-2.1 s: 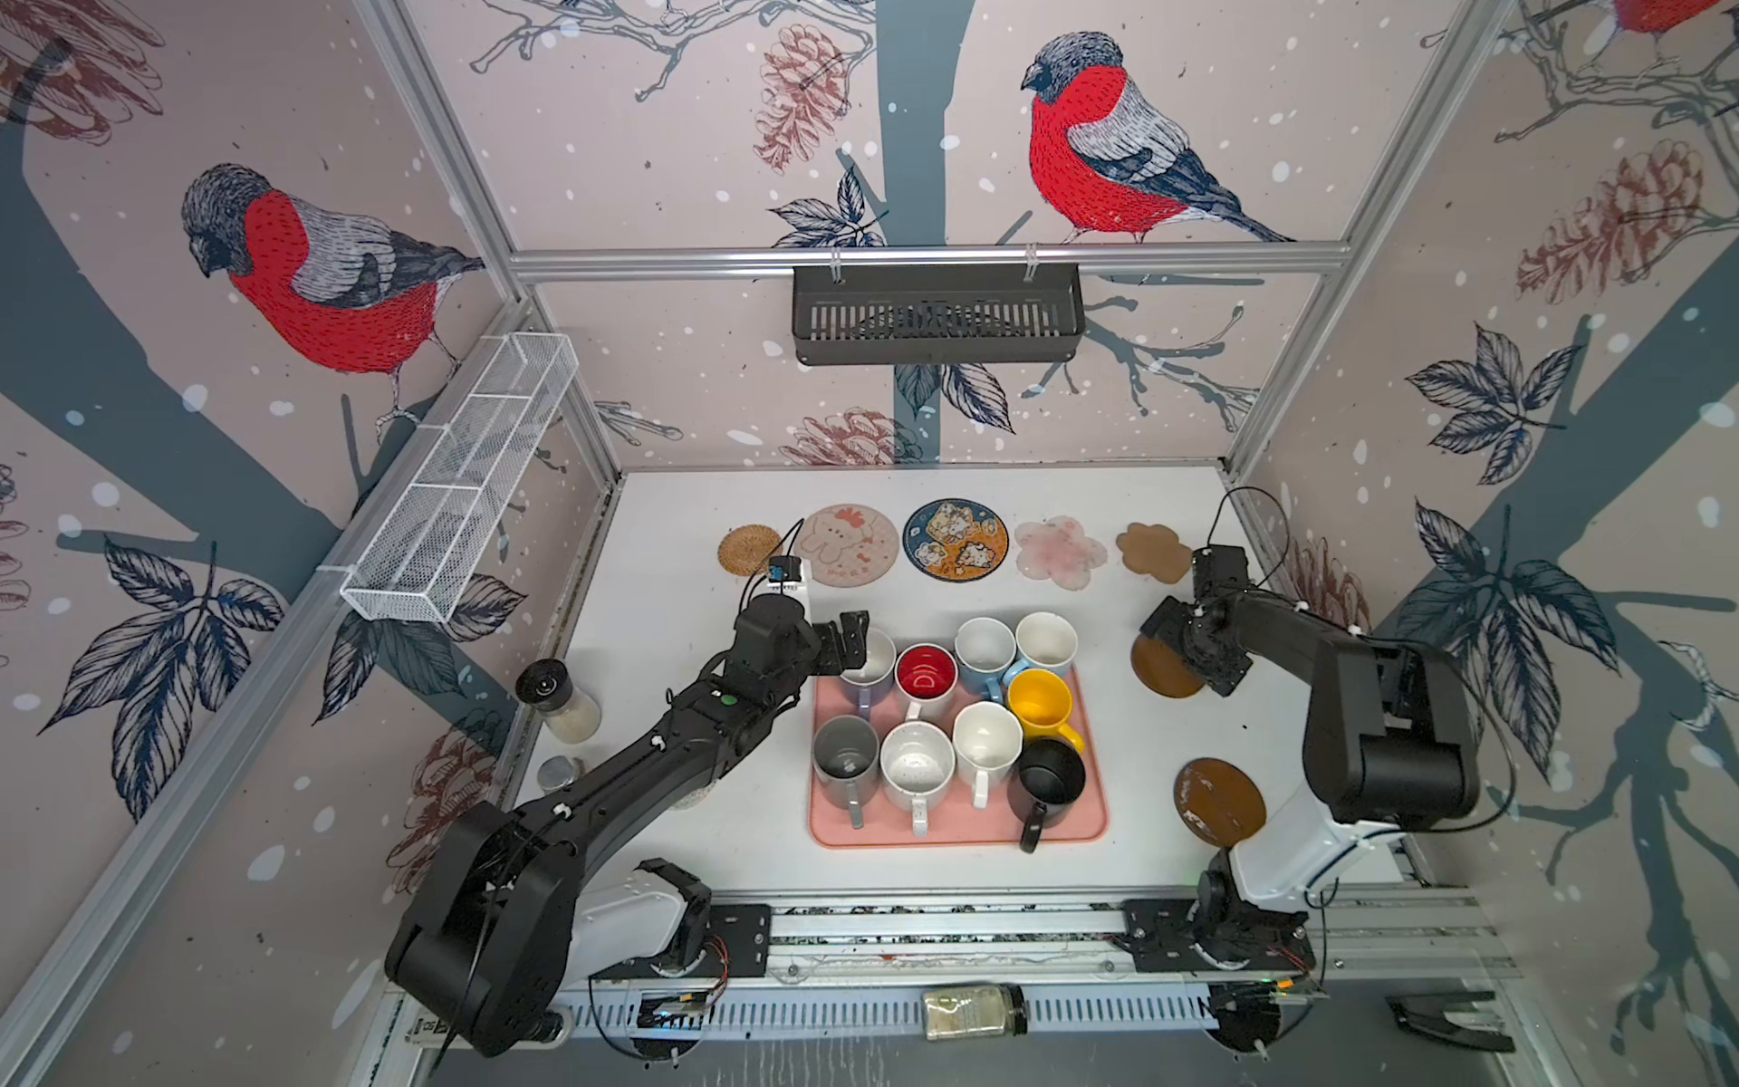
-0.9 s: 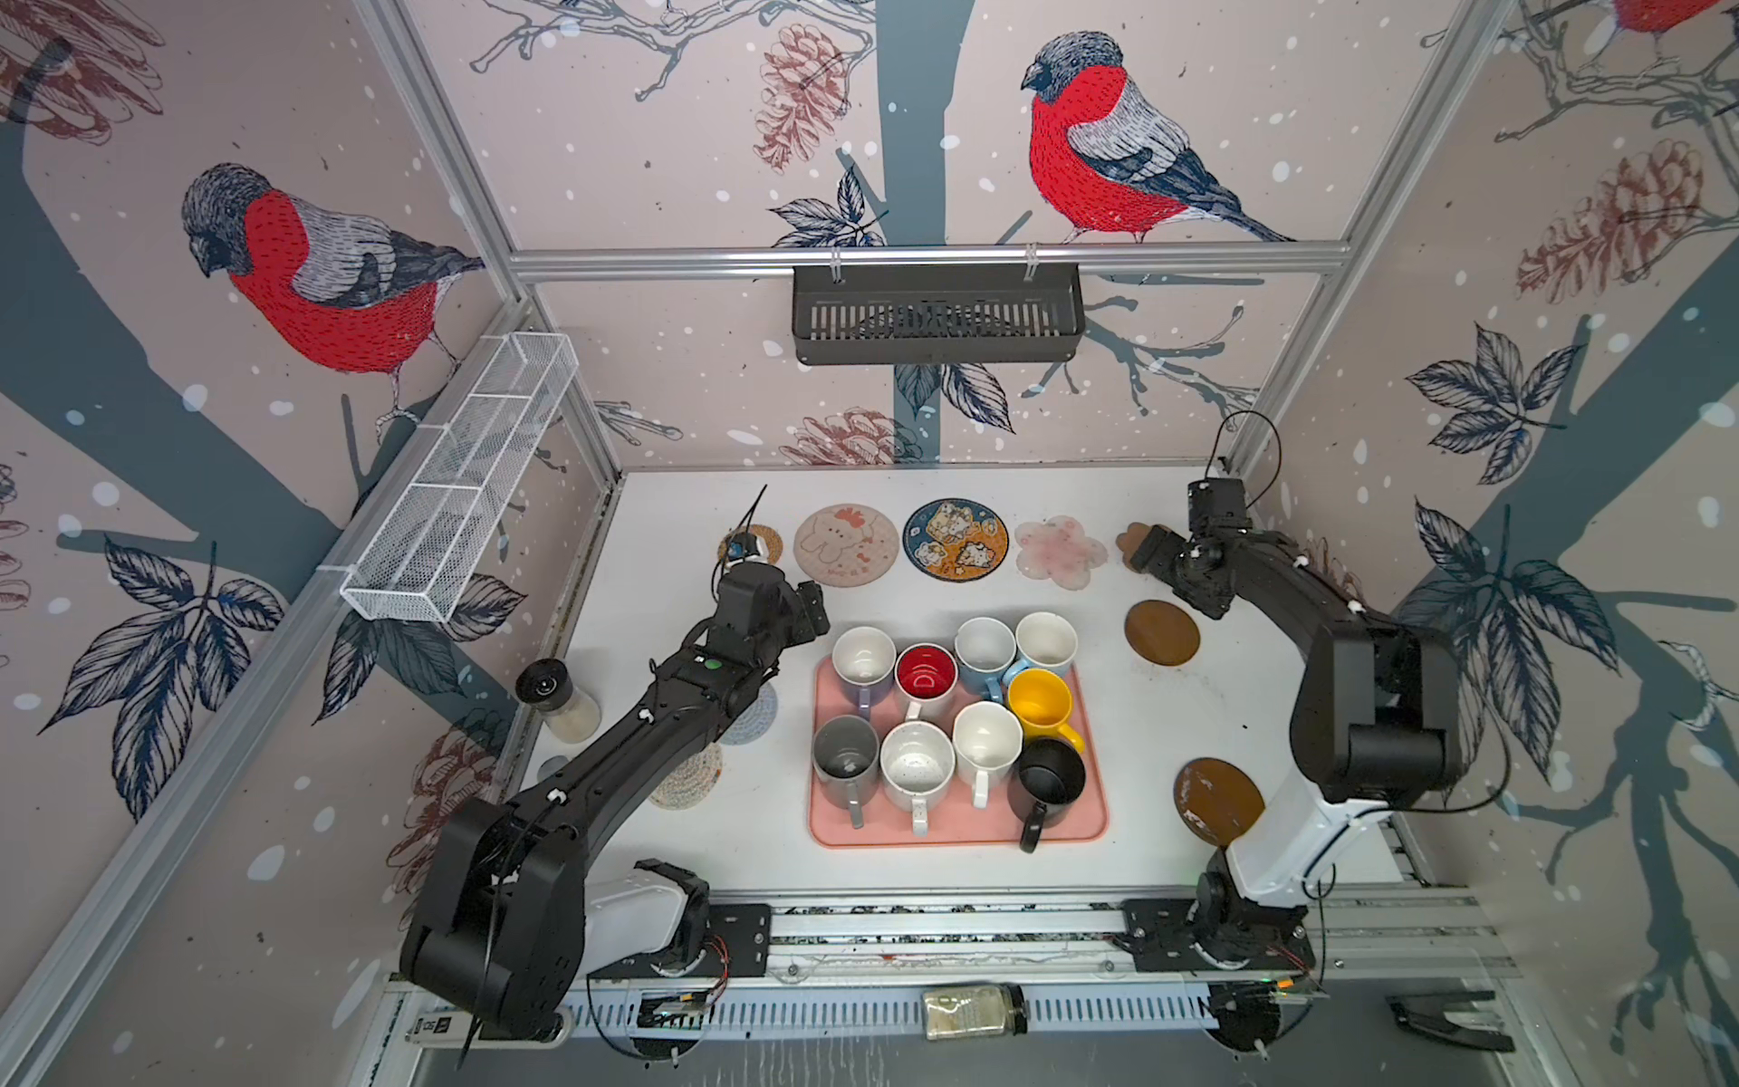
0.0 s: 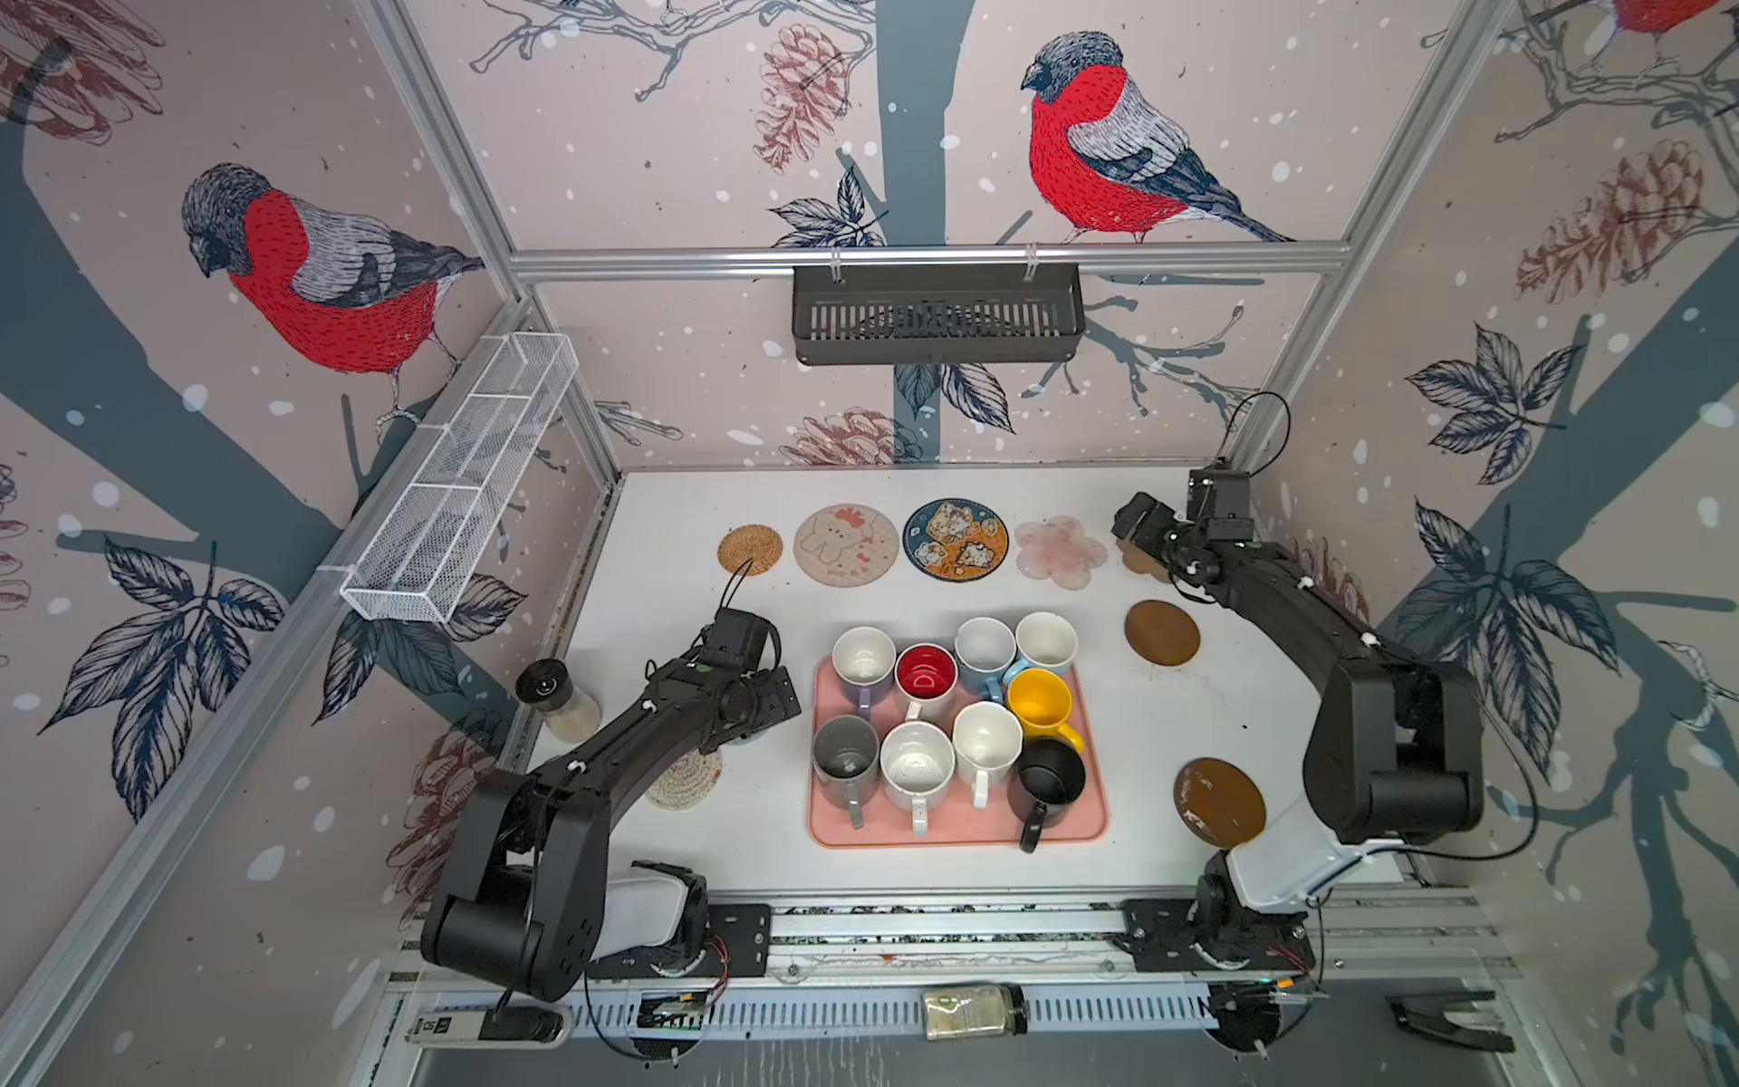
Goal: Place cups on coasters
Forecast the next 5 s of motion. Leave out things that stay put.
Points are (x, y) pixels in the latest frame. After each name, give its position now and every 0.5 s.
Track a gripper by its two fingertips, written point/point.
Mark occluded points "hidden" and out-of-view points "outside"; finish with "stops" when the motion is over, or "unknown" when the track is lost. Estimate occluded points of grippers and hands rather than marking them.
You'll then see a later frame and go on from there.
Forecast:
beige woven coaster: (679, 769) (679, 769) (679, 769) (679, 769) (679, 769) (679, 769) (679, 769) (679, 769) (679, 766) (694, 725) (724, 655)
robot's left gripper: (725, 727)/(785, 702) (724, 733)/(780, 703) (710, 669)/(758, 637) (684, 597)/(729, 570) (673, 568)/(716, 541) (662, 554)/(713, 526) (683, 622)/(731, 597) (684, 721)/(733, 691) (686, 767)/(729, 728) (703, 726)/(743, 691) (735, 637)/(772, 608)
robot's right gripper: (1119, 514)/(1169, 548) (1115, 513)/(1164, 547) (1109, 516)/(1159, 549) (1111, 515)/(1161, 548) (1109, 519)/(1159, 551) (1107, 517)/(1158, 549) (1100, 511)/(1150, 541) stops

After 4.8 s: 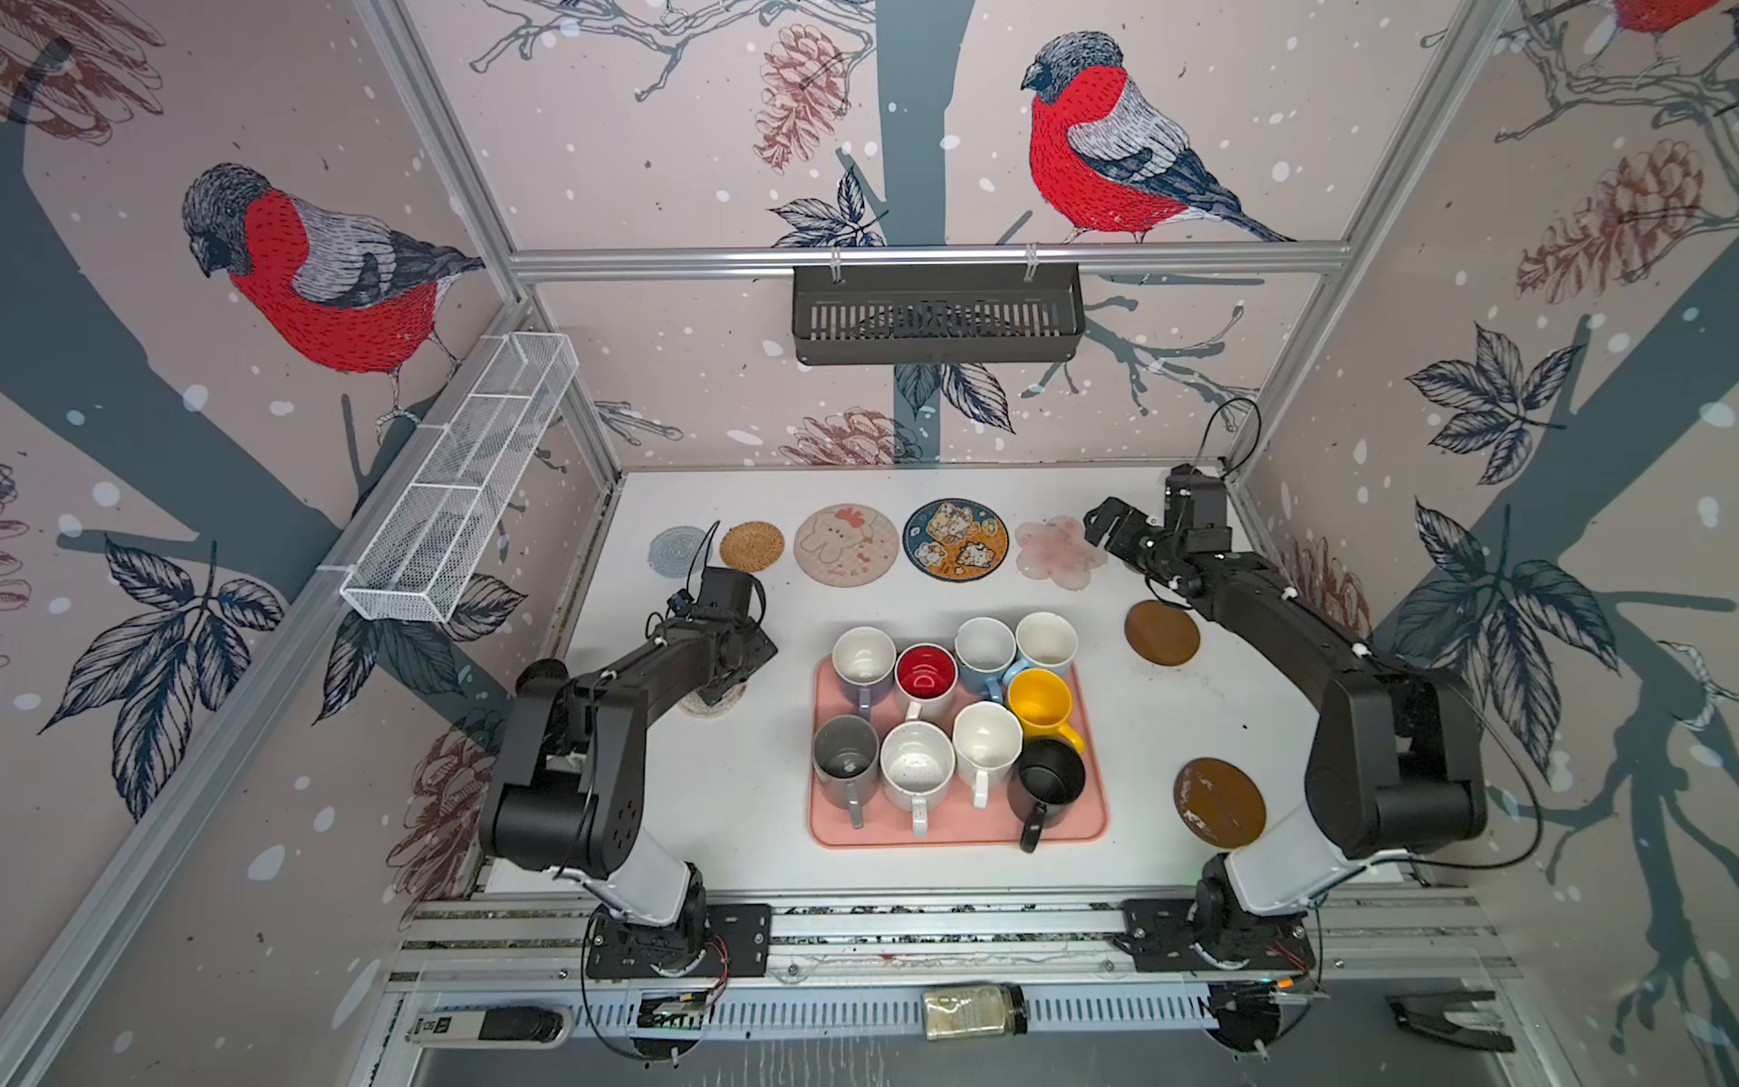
beige woven coaster: (712, 685) (737, 621) (742, 622) (742, 622) hidden hidden hidden hidden hidden hidden hidden
glossy brown round coaster: (1220, 802) (1220, 802) (1220, 802) (1220, 802) (1220, 802) (1220, 802) (1211, 786) (1183, 741) (1153, 714) stops
robot's left gripper: (720, 683)/(758, 651) (750, 610)/(784, 582) (749, 621)/(786, 591) (740, 568)/(783, 540) (777, 586)/(819, 567) (781, 632)/(825, 614) (784, 628)/(828, 611) (783, 627)/(827, 611) (778, 629)/(823, 613) (774, 629)/(820, 612) (783, 619)/(808, 608)
robot's right gripper: (1087, 517)/(1137, 546) (1089, 515)/(1139, 544) (1089, 511)/(1140, 541) (1103, 526)/(1149, 551) (1171, 643)/(1201, 665) (1169, 718)/(1206, 763) (1170, 718)/(1204, 764) (1142, 679)/(1175, 718) (1083, 628)/(1115, 661) (1104, 607)/(1139, 638) (1106, 635)/(1130, 653)

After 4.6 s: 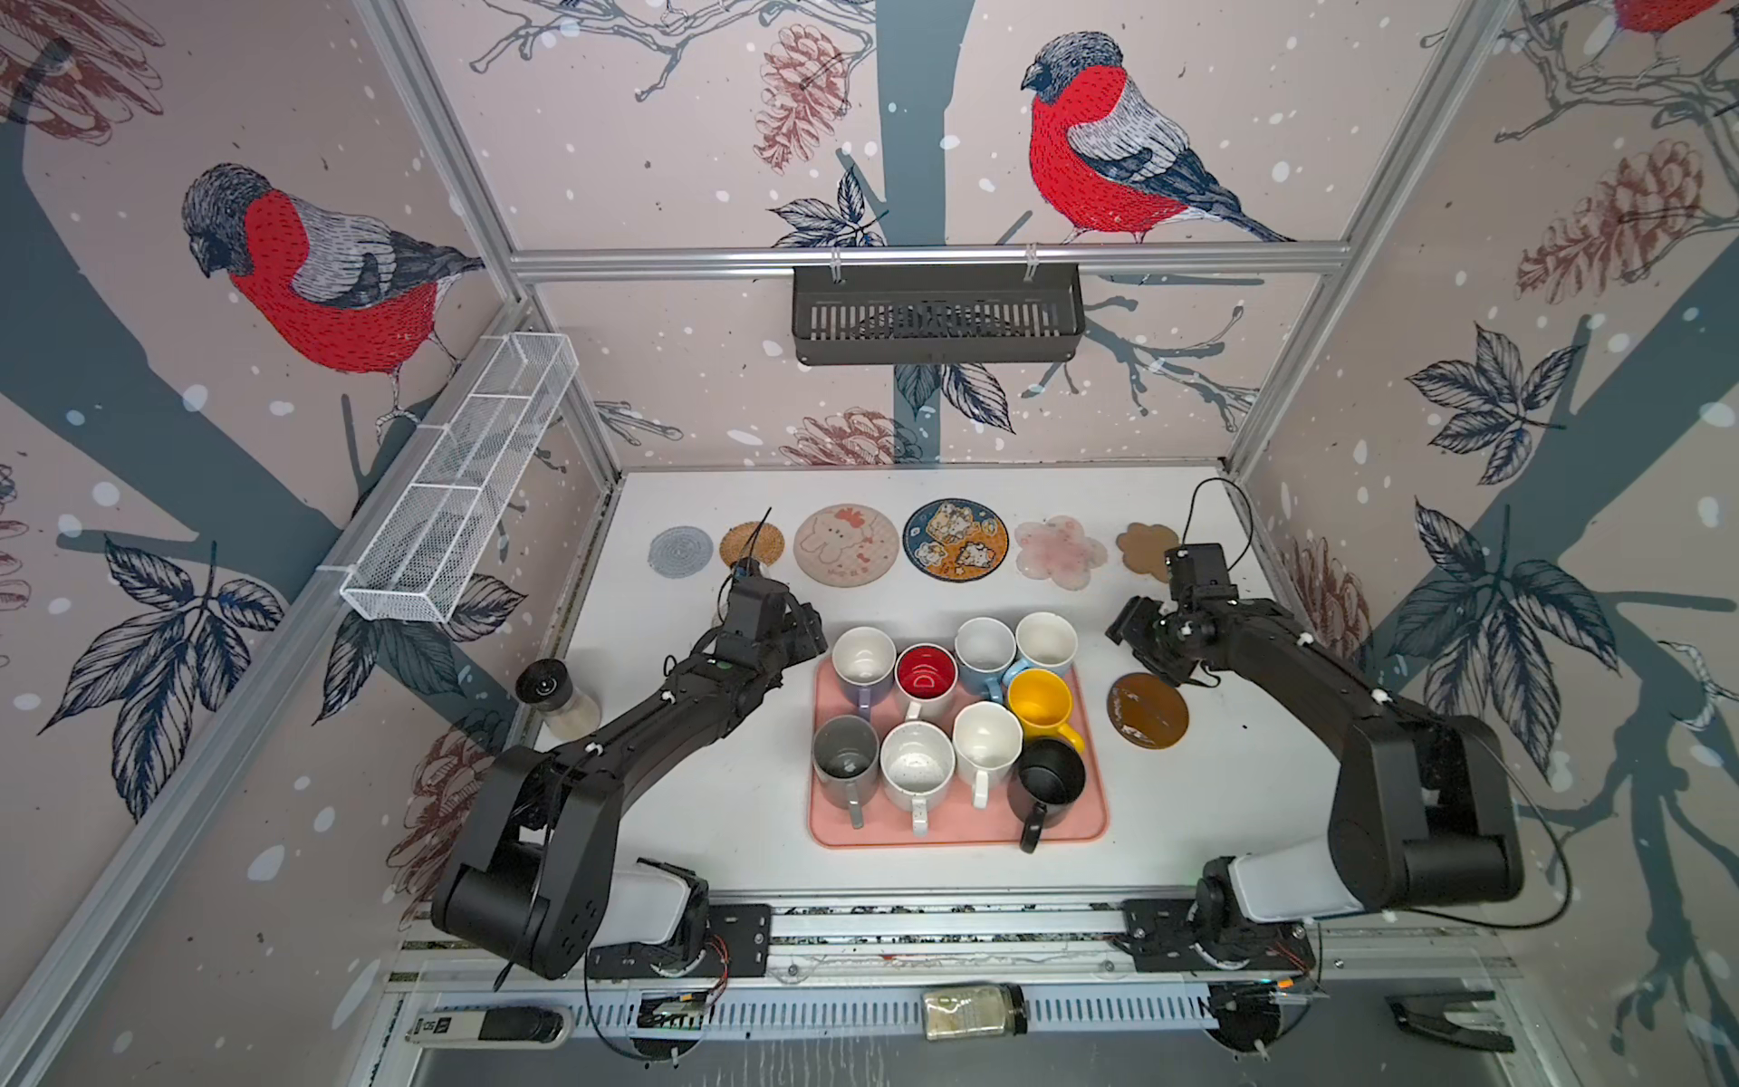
glossy brown round coaster: (1147, 709) (1144, 707) (1141, 705) (1135, 699) (1119, 676) (1103, 652) (1096, 645) (1084, 629) stops
robot's left gripper: (776, 632)/(818, 617) (782, 608)/(811, 596) (779, 612)/(811, 598) (779, 609)/(811, 596) (773, 609)/(806, 595) (768, 604)/(802, 590) (770, 600)/(804, 586) (769, 589)/(802, 575) (742, 550)/(787, 529) (689, 527)/(724, 508) (671, 556)/(680, 552)
robot's right gripper: (1109, 631)/(1143, 659) (1107, 631)/(1139, 655) (1135, 675)/(1189, 722) (1107, 680)/(1159, 725) (1079, 643)/(1128, 683) (1077, 611)/(1125, 649) (1079, 651)/(1129, 689) (1064, 613)/(1109, 649) (1079, 579)/(1127, 613) (1080, 512)/(1126, 543) (1064, 520)/(1109, 548)

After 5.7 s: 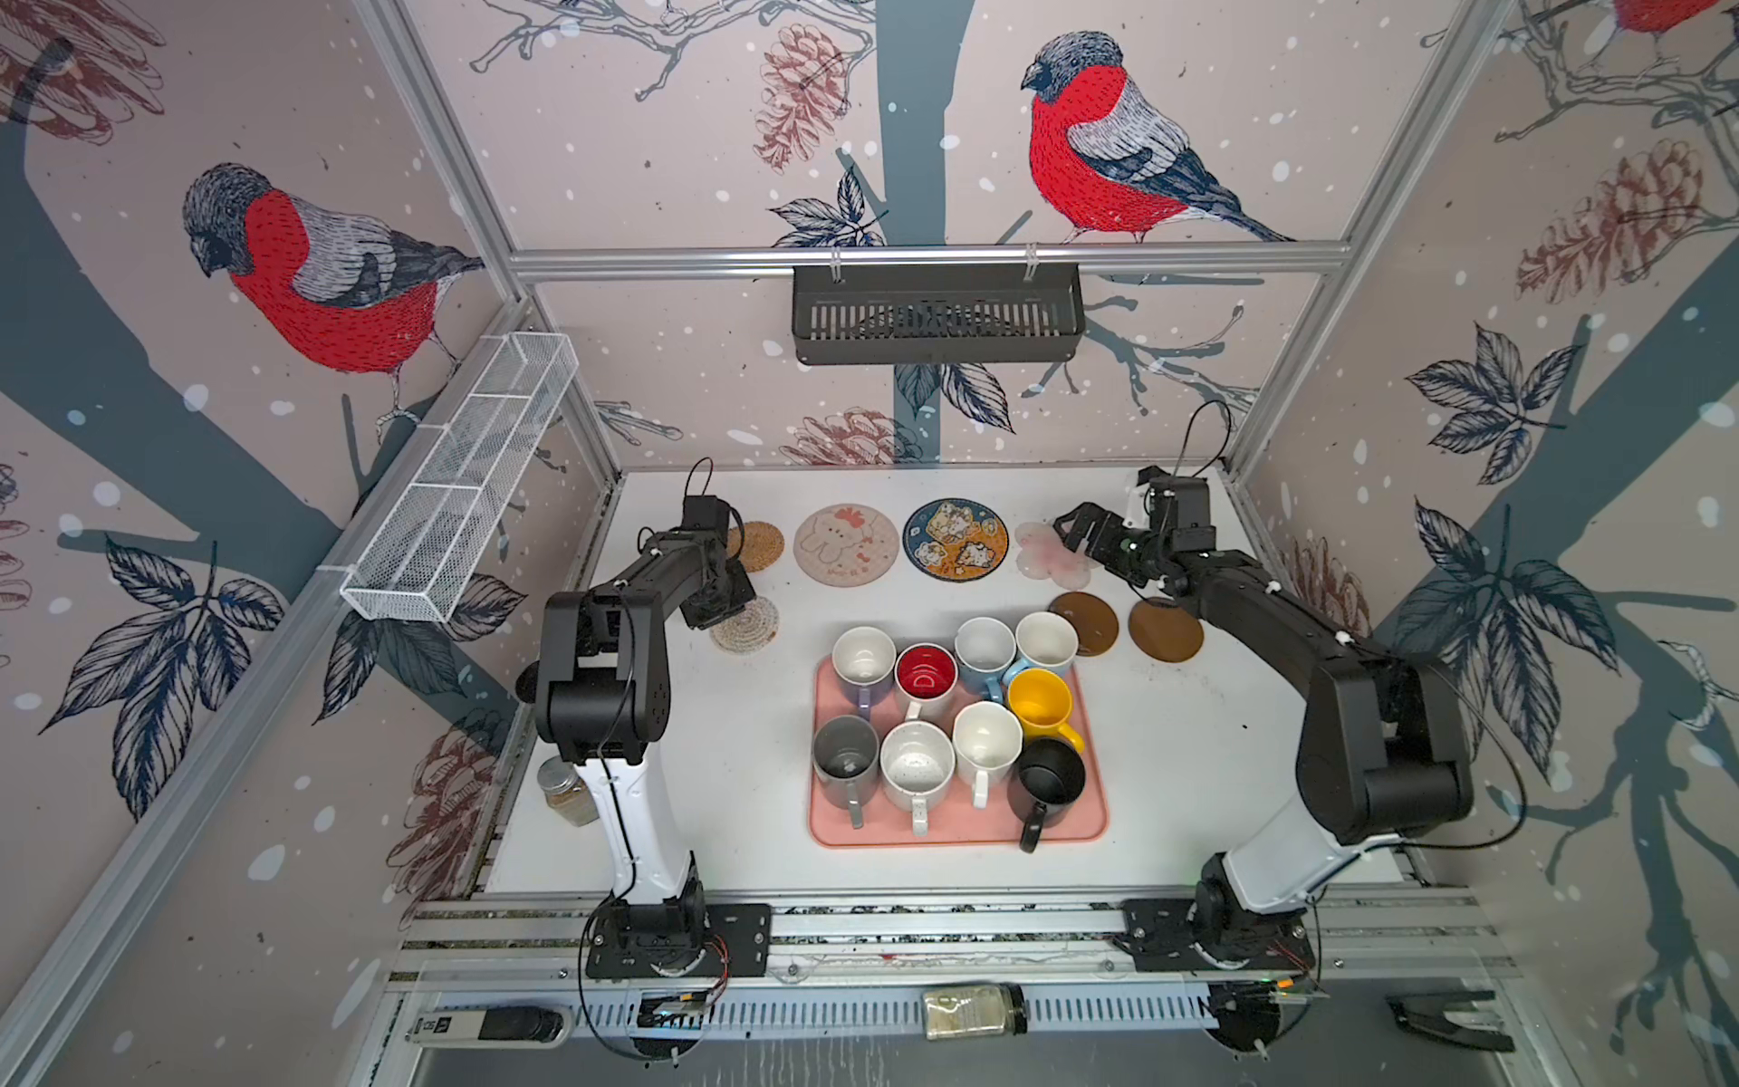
blue-grey round coaster: hidden hidden (679, 552) (679, 552) (679, 552) (679, 552) (685, 582) (725, 612) (749, 618) stops
beige woven coaster: (742, 622) (797, 614) (835, 609) stops
robot's left gripper: (725, 613)/(734, 609) (779, 609)/(788, 605) (830, 597)/(841, 593) (752, 541)/(766, 535) (692, 515)/(704, 510) (671, 543)/(683, 537) (673, 571)/(687, 565) (723, 617)/(738, 611) (756, 600)/(773, 593) (754, 595)/(786, 583) (740, 597)/(791, 582)
robot's right gripper: (1056, 524)/(1101, 549) (1051, 527)/(1098, 552) (1047, 527)/(1094, 552) (1047, 526)/(1093, 551) (1039, 528)/(1086, 551) (1033, 536)/(1080, 558) (1032, 536)/(1079, 558) (1022, 542)/(1070, 562) (1017, 544)/(1065, 563) (1021, 542)/(1070, 560) (1065, 542)/(1101, 554)

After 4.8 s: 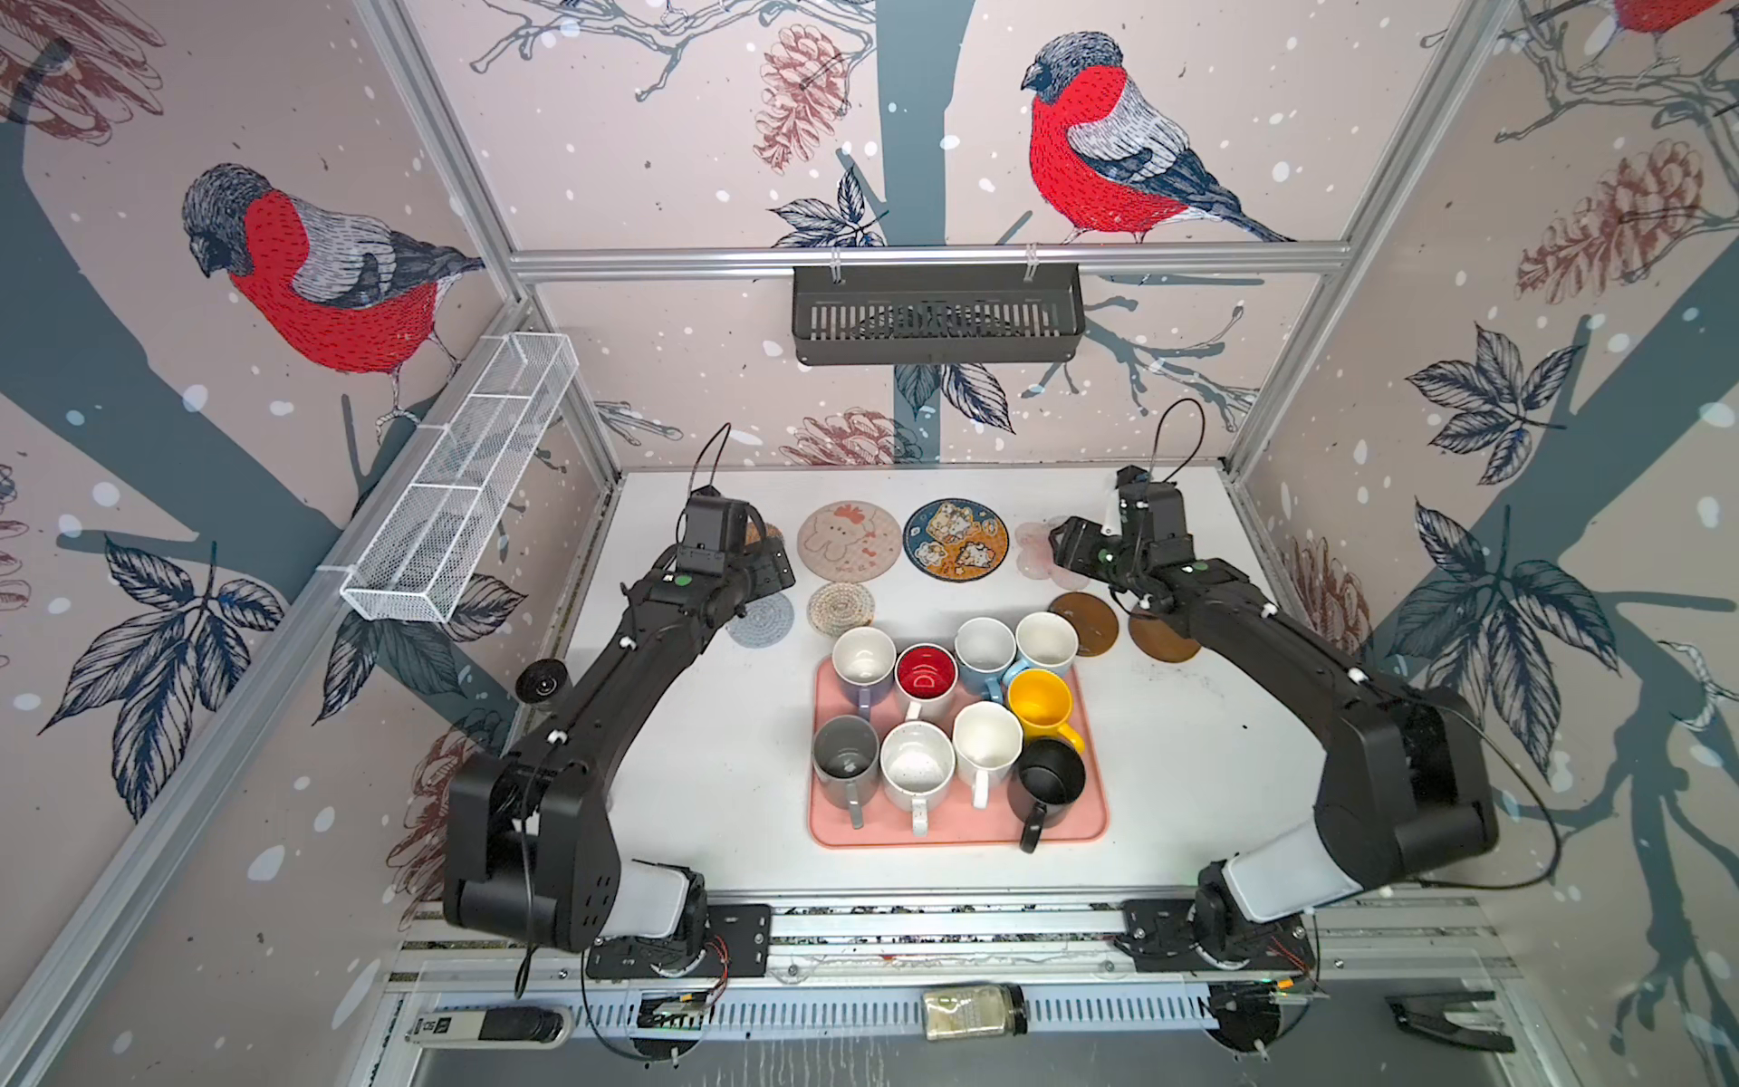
robot's left gripper: (727, 578)/(781, 559) (760, 635)/(796, 629) (788, 683)/(821, 680) (800, 674)/(833, 672) (822, 658)/(847, 660) (810, 708)/(851, 707) (818, 767)/(844, 765) (839, 803)/(868, 801) (841, 803)/(870, 799) (853, 791)/(868, 789) (844, 792)/(855, 791)
robot's right gripper: (1050, 535)/(1085, 547) (1077, 592)/(1117, 602) (1066, 675)/(1095, 681) (1054, 685)/(1089, 690) (1061, 633)/(1101, 641) stops

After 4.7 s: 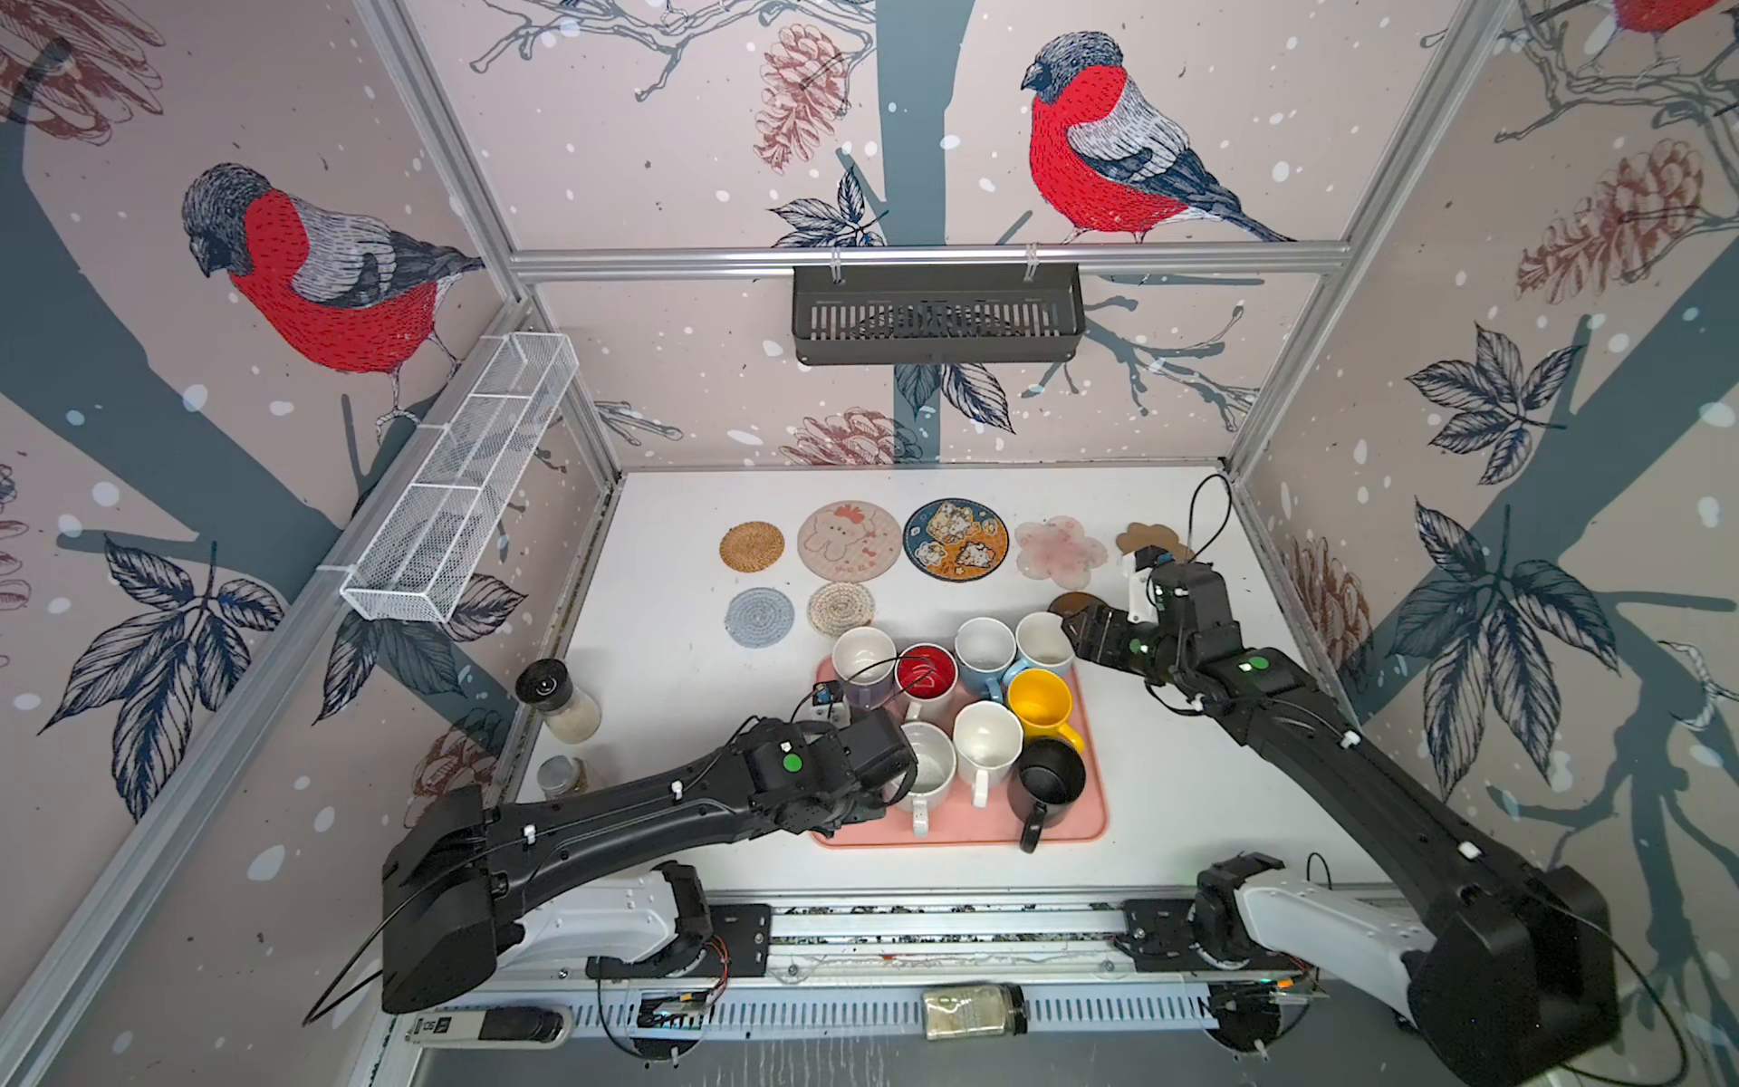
grey mug: hidden hidden hidden (820, 654) (754, 507) (755, 466) (740, 485) (742, 511) (743, 520) stops
robot's left gripper: (848, 791)/(859, 790) (843, 792)/(854, 791) (836, 774)/(847, 772) (802, 686)/(814, 683) (746, 559)/(757, 556) (749, 503)/(759, 501) (729, 512)/(738, 510) (736, 529)/(745, 526) (740, 529)/(748, 527) (743, 538)/(751, 536) (734, 546)/(760, 538)

